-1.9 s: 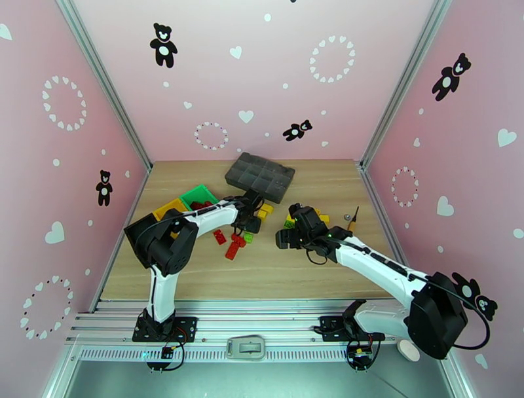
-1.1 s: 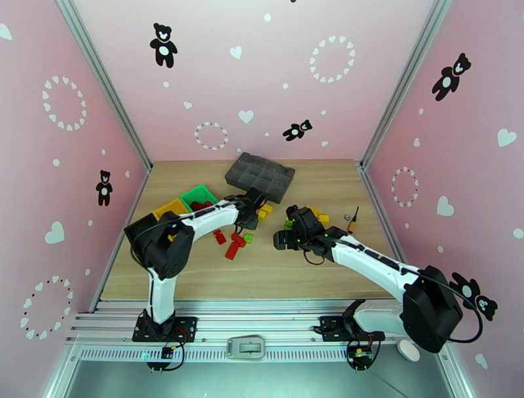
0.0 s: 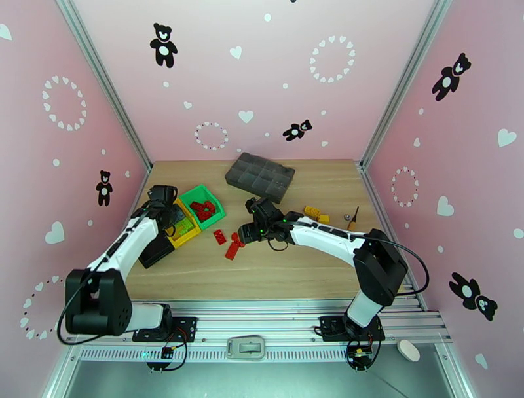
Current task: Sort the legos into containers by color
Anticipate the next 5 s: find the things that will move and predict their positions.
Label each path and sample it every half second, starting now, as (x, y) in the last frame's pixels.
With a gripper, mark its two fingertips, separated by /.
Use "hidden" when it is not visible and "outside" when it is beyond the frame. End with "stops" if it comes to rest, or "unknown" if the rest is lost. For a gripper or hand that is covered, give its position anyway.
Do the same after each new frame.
left gripper: (177, 212)/(176, 219) (204, 218)/(203, 225) (231, 223)/(229, 232) (253, 229)/(251, 239) (255, 234)/(251, 244) (252, 237)/(248, 246) (250, 236)/(247, 243) (231, 225)/(230, 232) (204, 214)/(204, 221) (204, 212)/(206, 220) (205, 209)/(207, 219)
right gripper: (241, 231)/(244, 241) (254, 232)/(256, 242) (266, 233)/(268, 243) (277, 234)/(278, 243) (279, 235)/(281, 245) (279, 235)/(281, 245) (276, 235)/(278, 245) (261, 235)/(263, 245) (248, 233)/(251, 243) (257, 229)/(259, 239) (266, 225)/(268, 235)

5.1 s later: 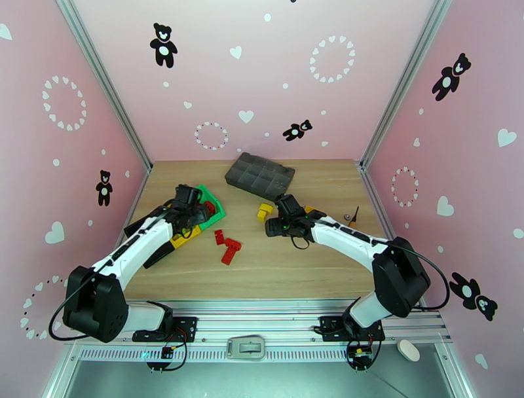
left gripper: (205, 209)/(207, 219) (241, 226)/(241, 236) (242, 224)/(243, 234) (235, 221)/(236, 231) (227, 218)/(230, 228) (201, 208)/(206, 217) (177, 200)/(183, 208) (161, 198)/(168, 204) (146, 196)/(154, 201) (174, 200)/(181, 207) (212, 218)/(215, 228)
right gripper: (268, 224)/(269, 234) (279, 227)/(279, 237) (281, 227)/(281, 237) (277, 224)/(277, 233) (273, 222)/(273, 230) (244, 222)/(245, 229) (213, 222)/(216, 229) (192, 220)/(195, 229) (172, 219)/(175, 228) (203, 222)/(207, 231) (239, 229)/(243, 238)

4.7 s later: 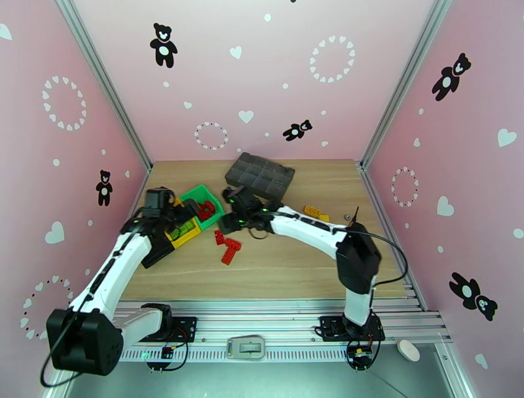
red lego brick: (219, 237) (219, 237) hidden hidden hidden hidden (203, 206) hidden (203, 206) stops
left gripper: (192, 202)/(197, 211) (225, 229)/(227, 239) (224, 232)/(225, 240) (223, 234)/(224, 242) (217, 221)/(218, 229) (211, 209)/(213, 217) (205, 196)/(207, 205) (224, 207)/(225, 217) (242, 226)/(241, 236) (245, 239)/(244, 249) (240, 241)/(239, 250)
right gripper: (220, 223)/(225, 232) (251, 233)/(255, 242) (252, 233)/(256, 243) (253, 234)/(257, 244) (251, 235)/(255, 245) (248, 236)/(252, 246) (246, 237)/(250, 246) (249, 237)/(253, 247) (258, 240)/(261, 250) (263, 242)/(266, 252) (263, 242)/(266, 252)

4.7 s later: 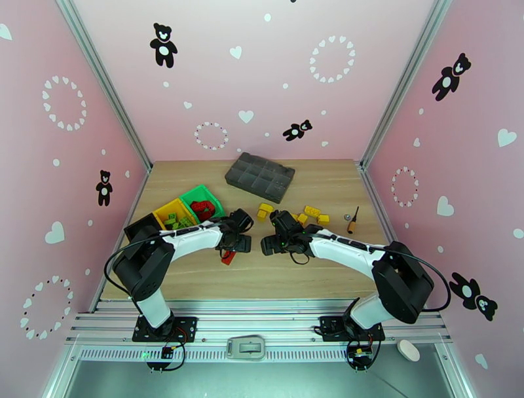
left gripper: (243, 241)/(242, 251) (238, 242)/(237, 249) (228, 215)/(228, 222) (210, 199)/(211, 206) (213, 194)/(215, 204) (228, 216)/(227, 225) (237, 245)/(234, 255) (235, 254)/(232, 262) (234, 253)/(231, 260) (228, 234)/(227, 240) (214, 207)/(215, 214)
right gripper: (264, 242)/(266, 252) (263, 242)/(266, 252) (251, 243)/(255, 253) (246, 244)/(251, 254) (246, 244)/(251, 254) (248, 241)/(252, 251) (255, 241)/(259, 251) (257, 242)/(260, 251) (256, 241)/(259, 251) (251, 238)/(254, 248) (247, 231)/(250, 241)

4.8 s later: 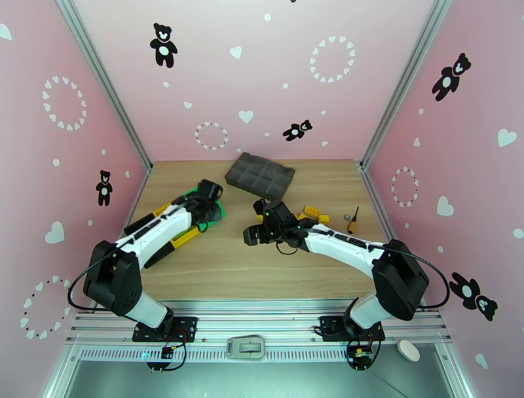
left gripper: (217, 211)/(218, 218) (209, 200)/(211, 207) (209, 190)/(212, 200) (229, 195)/(230, 205) (258, 207)/(257, 217) (268, 213)/(265, 222) (265, 215)/(262, 223) (240, 216)/(237, 223) (181, 215)/(178, 222) (123, 215)/(119, 221) (131, 216)/(128, 225)
right gripper: (246, 233)/(249, 243) (249, 228)/(252, 238) (254, 225)/(257, 235) (262, 220)/(264, 230) (275, 221)/(276, 231) (281, 224)/(282, 234) (281, 224)/(282, 234) (274, 224)/(275, 234) (256, 222)/(258, 232) (238, 221)/(242, 231) (242, 220)/(245, 229)

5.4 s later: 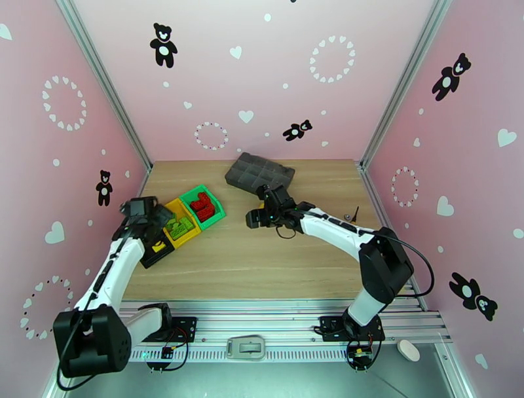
yellow lego brick: hidden hidden hidden hidden hidden hidden (323, 223) hidden hidden hidden (152, 235)
left gripper: (166, 210)/(171, 218) (222, 208)/(226, 217) (246, 214)/(249, 224) (268, 221)/(269, 231) (271, 220)/(272, 230) (267, 216)/(268, 225) (258, 211)/(260, 221) (213, 205)/(217, 214) (164, 199)/(171, 205) (138, 200)/(147, 203) (123, 192)/(133, 195)
right gripper: (248, 216)/(251, 226) (270, 211)/(271, 221) (290, 212)/(290, 222) (311, 213)/(309, 223) (318, 215)/(316, 224) (320, 217)/(318, 225) (316, 218)/(315, 225) (273, 214)/(274, 221) (216, 221)/(219, 228) (177, 226)/(181, 234) (154, 231)/(158, 240)

